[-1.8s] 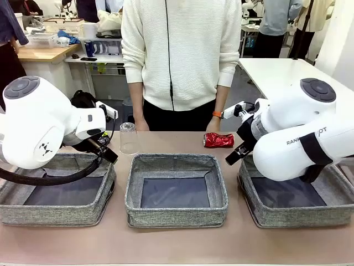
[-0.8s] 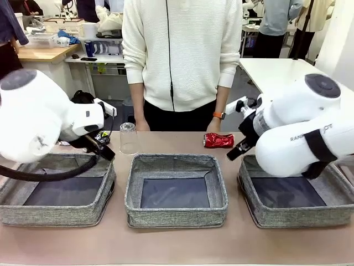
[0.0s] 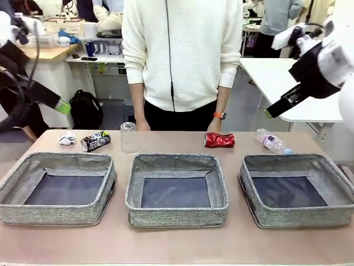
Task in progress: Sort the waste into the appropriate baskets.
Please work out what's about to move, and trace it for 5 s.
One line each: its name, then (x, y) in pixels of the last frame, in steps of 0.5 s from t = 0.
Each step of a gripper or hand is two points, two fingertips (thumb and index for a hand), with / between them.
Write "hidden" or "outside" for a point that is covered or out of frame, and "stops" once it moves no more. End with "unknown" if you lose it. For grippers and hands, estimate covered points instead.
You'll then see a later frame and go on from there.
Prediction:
hand on the left: (149, 135)/(144, 142) (148, 135)/(144, 142) (149, 133)/(144, 140) (150, 132)/(145, 139) (130, 125)/(119, 131) (96, 115)/(76, 120) (96, 116)/(77, 122) stops
robot's left gripper: (61, 107)/(39, 96) (10, 110)/(27, 113) outside outside outside outside outside outside (20, 104)/(7, 101) (27, 105)/(14, 103) (60, 118)/(43, 116)
robot's right gripper: (291, 95)/(268, 112) (286, 112)/(274, 104) (328, 88)/(343, 60) (321, 92)/(335, 65) stops

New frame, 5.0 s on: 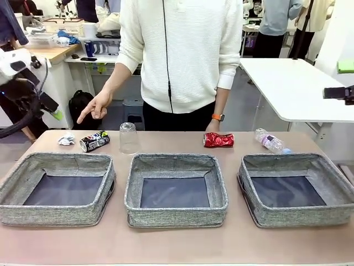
crumpled white tissue: (67, 140) (67, 140) (67, 140) (67, 140) (67, 140) (67, 140) (66, 140) (64, 140) (62, 139) (48, 136) (16, 120)
hand on the left: (97, 117)/(78, 123) (97, 117)/(78, 122) (97, 117)/(78, 123) (97, 117)/(77, 123) (96, 117)/(77, 123) (97, 117)/(78, 124) (97, 117)/(79, 124) (97, 117)/(78, 123) (97, 116)/(78, 123) (102, 121)/(91, 126) (122, 130)/(118, 135)
hand on the right: (206, 135)/(210, 142) (206, 135)/(210, 142) (205, 135)/(209, 142) (205, 135)/(209, 142) (205, 135)/(209, 142) (205, 135)/(209, 142) (205, 135)/(208, 142) (204, 135)/(208, 142) (203, 135)/(207, 142) (201, 134)/(205, 141) (196, 133)/(200, 140)
robot's left gripper: (60, 118)/(43, 116) (65, 131)/(47, 129) (70, 134)/(51, 132) (72, 132)/(53, 130) (74, 135)/(56, 133) (76, 139)/(58, 137) (72, 145)/(61, 144) (68, 144)/(61, 143) (66, 143)/(64, 143) (57, 141)/(55, 141) (17, 126)/(15, 126)

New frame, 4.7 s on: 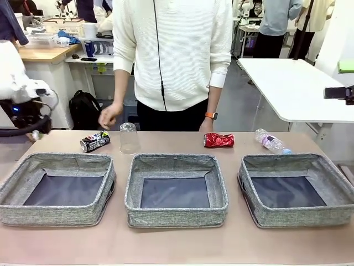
crumpled white tissue: (35, 134) (3, 111) (3, 112) (53, 85) (102, 58) (145, 36) (163, 34) (175, 33) stops
hand on the left: (107, 125)/(105, 129) (132, 132)/(127, 139) (127, 134)/(123, 140) (135, 134)/(131, 141) (143, 134)/(139, 141) (150, 133)/(145, 141) (153, 133)/(148, 141) (152, 133)/(147, 140) (151, 131)/(146, 138) (158, 125)/(156, 133) (165, 119)/(165, 128)
hand on the right: (200, 134)/(204, 141) (194, 132)/(198, 140) (193, 132)/(197, 140) (198, 133)/(202, 140) (203, 134)/(207, 141) (208, 135)/(212, 142) (213, 135)/(216, 142) (212, 135)/(216, 142) (208, 135)/(211, 142) stops
robot's left gripper: (42, 139)/(40, 138) (14, 115)/(12, 115) (17, 116)/(15, 115) (63, 101)/(60, 101) (129, 73)/(124, 73) (153, 51)/(148, 51) (173, 49)/(167, 50) (185, 56)/(180, 56) stops

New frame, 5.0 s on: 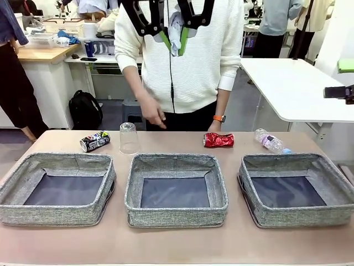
crumpled white tissue: (176, 34) (176, 34) (176, 34) (177, 66) (183, 130) (184, 168) (180, 168) (175, 184) (170, 198) (169, 196) (171, 199)
hand on the left: (165, 119)/(165, 128) (174, 122)/(165, 134) (178, 122)/(166, 137) (178, 123)/(166, 138) (176, 124)/(164, 137) (171, 124)/(161, 136) outside outside outside outside (140, 132)/(136, 137)
hand on the right: (208, 135)/(212, 142) (208, 135)/(212, 142) (209, 135)/(212, 142) (209, 135)/(212, 142) (209, 135)/(212, 142) (208, 135)/(211, 142) (207, 135)/(210, 142) (206, 135)/(210, 142) (204, 135)/(208, 142) (200, 134)/(204, 141) (195, 133)/(199, 140)
robot's left gripper: (185, 53)/(180, 54) (185, 53)/(180, 54) (185, 53)/(180, 54) (183, 64)/(178, 65) (193, 146)/(189, 145) (190, 177)/(187, 177) (187, 174)/(181, 175) (197, 169)/(167, 171) (197, 162)/(164, 166) (184, 134)/(150, 141) (106, 58)/(88, 87)

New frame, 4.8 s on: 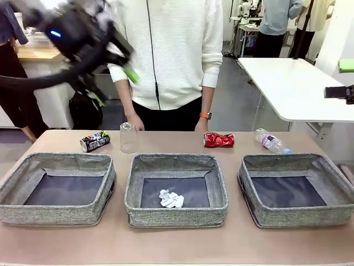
hand on the left: (143, 131)/(138, 136) (136, 133)/(132, 138) (133, 133)/(128, 140) (142, 133)/(136, 140) (145, 134)/(140, 141) stops
hand on the right: (195, 133)/(200, 140) (194, 133)/(199, 141) (195, 134)/(199, 141) (201, 135)/(204, 142) (204, 134)/(208, 141) (212, 124)/(215, 131) (229, 112)/(237, 120) (239, 112)/(257, 121) stops
robot's left gripper: (142, 87)/(113, 105) (60, 55)/(59, 94) (1, 74)/(10, 117) (19, 75)/(26, 116) stops
robot's right gripper: (324, 92)/(337, 66) (324, 92)/(337, 66) (324, 92)/(337, 66) (324, 92)/(337, 66) (324, 92)/(337, 66) (324, 92)/(337, 66) (324, 92)/(337, 66) (324, 92)/(337, 66) (317, 106)/(311, 100) (325, 113)/(310, 119) (298, 118)/(282, 121)

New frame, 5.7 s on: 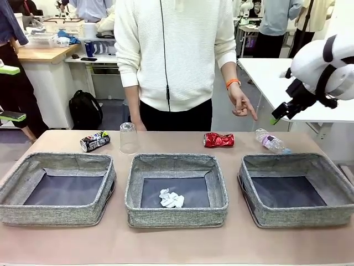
clear plastic bottle with blue cap: (272, 142) (272, 142) (272, 142) (272, 142) (272, 142) (273, 141) (283, 130) (303, 113) (314, 111) (301, 86) (273, 52)
hand on the left: (146, 134)/(141, 141) (146, 134)/(141, 141) (146, 134)/(141, 141) (146, 134)/(141, 141) (145, 134)/(141, 141) (145, 134)/(140, 141) (144, 133)/(139, 141) (139, 133)/(135, 140) (131, 133)/(127, 140) (127, 134)/(122, 140) (127, 134)/(123, 140)
hand on the right: (238, 111)/(257, 120) (237, 112)/(256, 121) (236, 113)/(254, 121) (236, 114)/(253, 123) (236, 115)/(253, 124) (236, 114)/(253, 124) (230, 113)/(240, 121) (216, 116)/(217, 122) (204, 126)/(206, 133) (197, 132)/(201, 140) (198, 132)/(202, 140)
robot's right gripper: (289, 117)/(273, 121) (283, 125)/(267, 130) (278, 133)/(262, 138) (276, 135)/(262, 140) (274, 140)/(264, 143) (271, 140)/(267, 141) (276, 134)/(272, 135) (318, 100)/(312, 101) (320, 109)/(313, 110) (304, 97)/(297, 97) (247, 50)/(238, 50)

